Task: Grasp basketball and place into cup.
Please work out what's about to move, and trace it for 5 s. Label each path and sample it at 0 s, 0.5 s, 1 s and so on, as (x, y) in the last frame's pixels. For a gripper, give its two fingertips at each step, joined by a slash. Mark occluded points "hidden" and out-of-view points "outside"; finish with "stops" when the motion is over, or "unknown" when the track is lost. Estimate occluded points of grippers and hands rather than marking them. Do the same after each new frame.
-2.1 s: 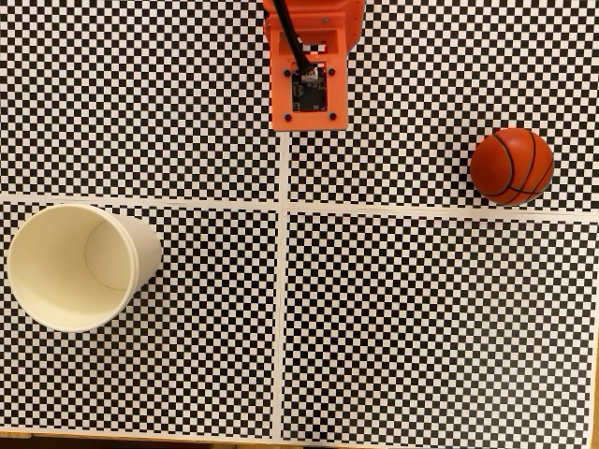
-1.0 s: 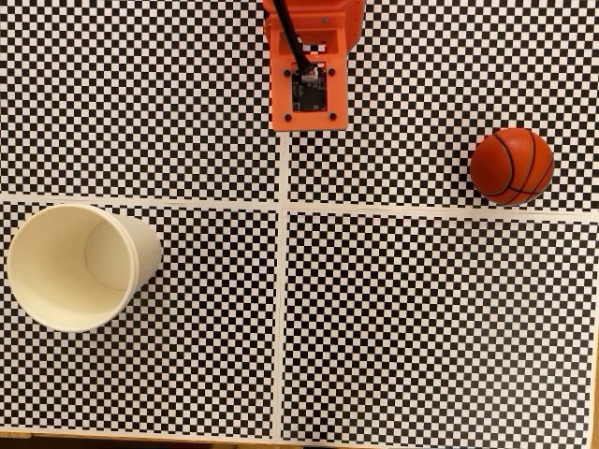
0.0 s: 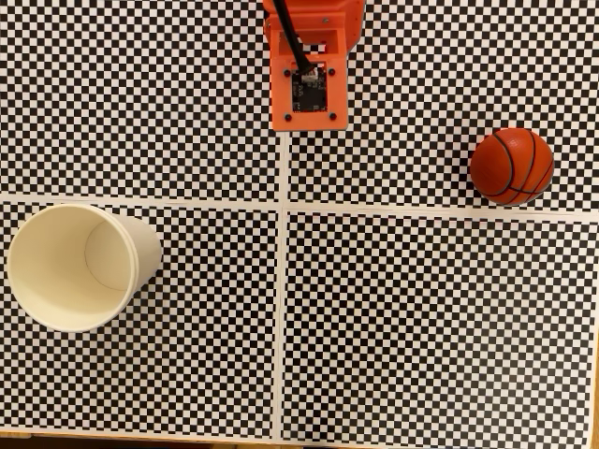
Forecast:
orange robot gripper: (301, 39)/(313, 39) (301, 39)/(313, 39) (308, 39)/(319, 39) (311, 39)/(322, 38) (290, 44)/(301, 45) (290, 54)/(303, 55) (296, 66)/(310, 67) (320, 82)/(335, 83) (414, 116)/(429, 116) (491, 144)/(507, 145) (503, 152)/(517, 152)

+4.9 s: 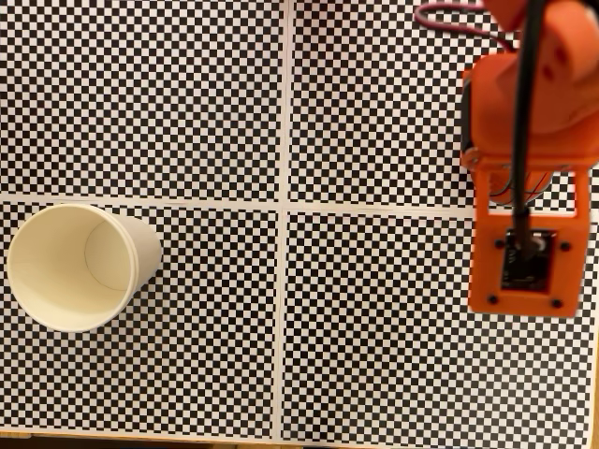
orange robot gripper: (501, 150)/(515, 151) (510, 161)/(524, 159) (508, 148)/(525, 144) (477, 152)/(530, 141) (443, 166)/(537, 145) (429, 172)/(545, 146) (431, 165)/(551, 144) (442, 164)/(554, 150) (448, 164)/(556, 154) (443, 168)/(553, 160) (440, 177)/(549, 168)

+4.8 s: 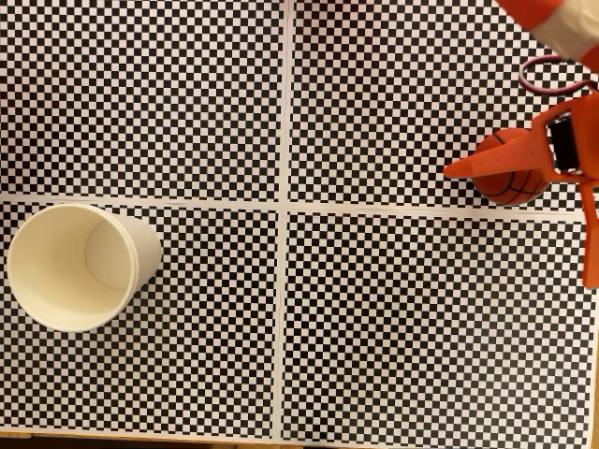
small orange basketball: (512, 166) (508, 171) (508, 171) (507, 170) (509, 170) (459, 225) (371, 304) (272, 362) (131, 330) (28, 294) (4, 285)
orange robot gripper: (444, 172)/(551, 164) (435, 185)/(545, 175) (441, 183)/(545, 175) (466, 176)/(544, 174) (481, 171)/(544, 173) (426, 223)/(497, 229) (334, 298)/(412, 307) (231, 351)/(316, 364) (87, 314)/(178, 338) (0, 272)/(74, 303) (0, 262)/(38, 299)

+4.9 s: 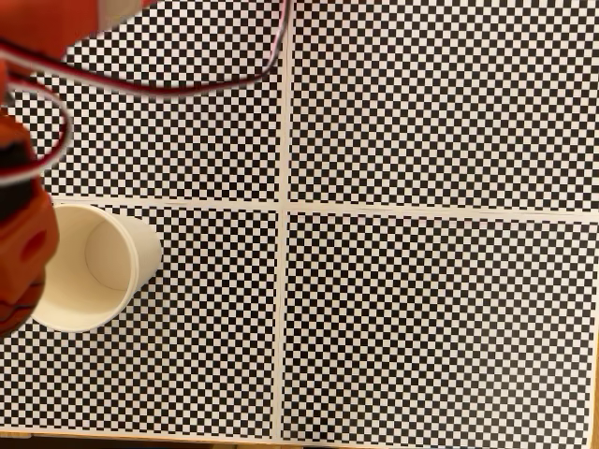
small orange basketball: (0, 285) (18, 284) (37, 284) (39, 282) (46, 276) (87, 265) (92, 257) stops
orange robot gripper: (0, 262)/(34, 299) (0, 263)/(55, 298) (0, 264)/(76, 296) (0, 262)/(79, 294) (5, 259)/(82, 292) (24, 258)/(97, 291) (26, 265)/(92, 297) (24, 287)/(80, 314) (43, 264)/(93, 279) (98, 155)/(146, 166) (167, 39)/(213, 50)

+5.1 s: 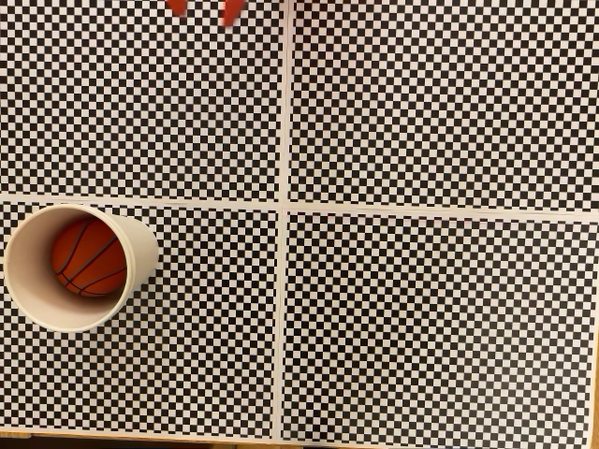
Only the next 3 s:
orange robot gripper: (182, 15)/(227, 26) (212, 115)/(245, 121) (233, 114)/(263, 119) (250, 131)/(276, 133) (277, 73)/(299, 74) (291, 58)/(314, 56) (299, 47)/(322, 44)

